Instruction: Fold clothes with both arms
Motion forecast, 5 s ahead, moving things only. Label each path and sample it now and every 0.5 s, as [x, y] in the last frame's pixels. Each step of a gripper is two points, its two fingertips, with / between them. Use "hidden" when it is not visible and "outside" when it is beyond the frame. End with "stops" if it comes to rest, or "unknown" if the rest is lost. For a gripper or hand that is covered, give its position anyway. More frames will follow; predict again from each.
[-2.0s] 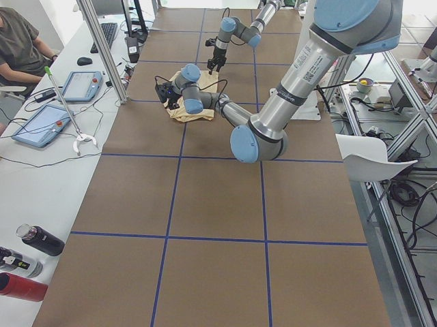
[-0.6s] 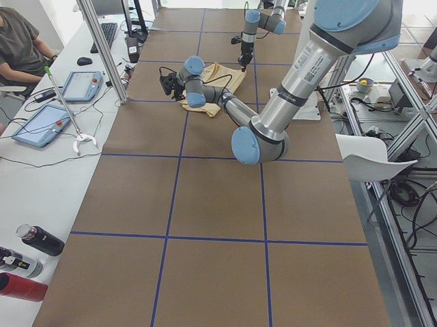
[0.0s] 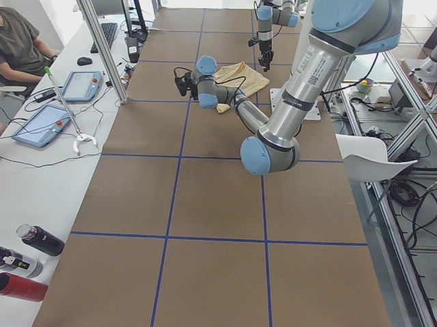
yellow shirt: [232, 85] [232, 85] [232, 85] [231, 85] [231, 85] [231, 85] [225, 89] [218, 94] [212, 98] [208, 98] [204, 99]
robot's left gripper: [191, 97]/[187, 88] [209, 104]/[205, 95] [221, 110]/[216, 101] [225, 112]/[220, 104] [226, 113]/[221, 106] [225, 113]/[221, 106] [220, 109]/[220, 109] [197, 108]/[196, 108] [167, 108]/[167, 107] [166, 108]/[164, 100] [177, 112]/[175, 96]
robot's right gripper: [265, 71]/[267, 70] [255, 66]/[263, 62] [224, 56]/[235, 54] [214, 55]/[224, 53] [211, 57]/[221, 54] [211, 57]/[221, 54] [211, 57]/[221, 54] [211, 57]/[221, 54] [211, 57]/[221, 54] [209, 61]/[218, 59] [218, 75]/[225, 70]

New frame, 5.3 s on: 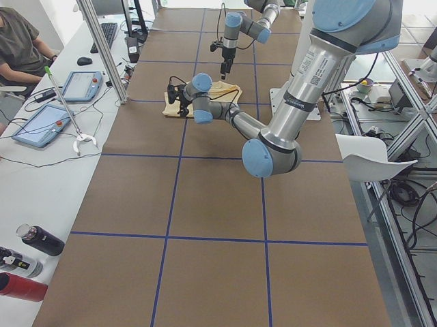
robot's right gripper: [226, 81]/[229, 75] [235, 86]/[233, 81] [234, 87]/[233, 86] [235, 89]/[231, 85] [236, 90]/[232, 85] [234, 87]/[234, 87] [237, 82]/[237, 82] [240, 83]/[240, 83] [238, 86]/[238, 80] [235, 87]/[238, 82] [235, 87]/[240, 83]

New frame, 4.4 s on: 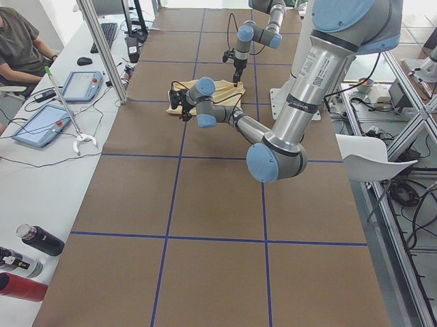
robot's left gripper: [180, 118]/[178, 101] [181, 117]/[178, 101] [181, 117]/[178, 101] [181, 117]/[178, 101] [181, 117]/[178, 101] [186, 114]/[180, 98] [210, 111]/[201, 98] [230, 113]/[220, 101] [238, 117]/[229, 107] [239, 116]/[232, 108] [236, 110]/[236, 110]

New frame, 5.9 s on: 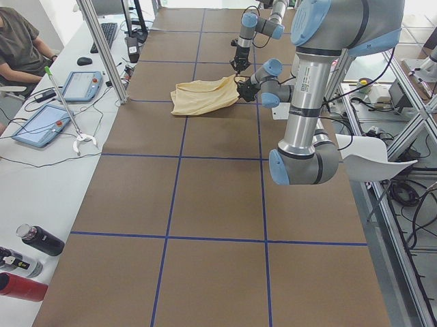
yellow shirt: [204, 96] [201, 97] [198, 97] [196, 98] [194, 99] stops
robot's left gripper: [239, 97]/[239, 97] [237, 94]/[237, 94] [214, 97]/[214, 97] [195, 97]/[195, 96] [183, 101]/[183, 101] [178, 103]/[178, 103] [176, 106]/[175, 105] [174, 106]/[173, 105] [168, 107]/[164, 99] [168, 105]/[164, 96] [173, 113]/[173, 103]
robot's right gripper: [238, 76]/[238, 76] [237, 70]/[237, 70] [215, 70]/[215, 71] [200, 73]/[201, 73] [193, 76]/[193, 76] [189, 79]/[189, 79] [185, 80]/[186, 80] [182, 80]/[182, 80] [171, 73]/[180, 74] [168, 67]/[182, 66] [172, 46]/[184, 44]

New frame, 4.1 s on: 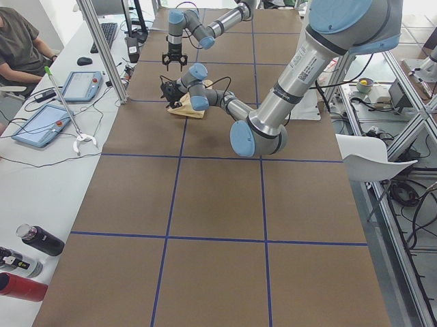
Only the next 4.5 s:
robot's left gripper: [167, 107]/[162, 98] [169, 106]/[166, 97] [174, 118]/[174, 107] [167, 145]/[172, 135] [153, 177]/[165, 164] [152, 191]/[168, 173] [166, 201]/[180, 182] [177, 213]/[189, 193] [181, 214]/[192, 193] [179, 210]/[190, 189]
robot's right gripper: [168, 71]/[181, 71] [169, 62]/[183, 61] [174, 39]/[184, 36] [183, 19]/[189, 15] [193, 10]/[195, 5] [197, 8]/[198, 3] [199, 9]/[200, 3] [203, 9]/[204, 4] [205, 9]/[206, 3] [206, 9]/[207, 4]

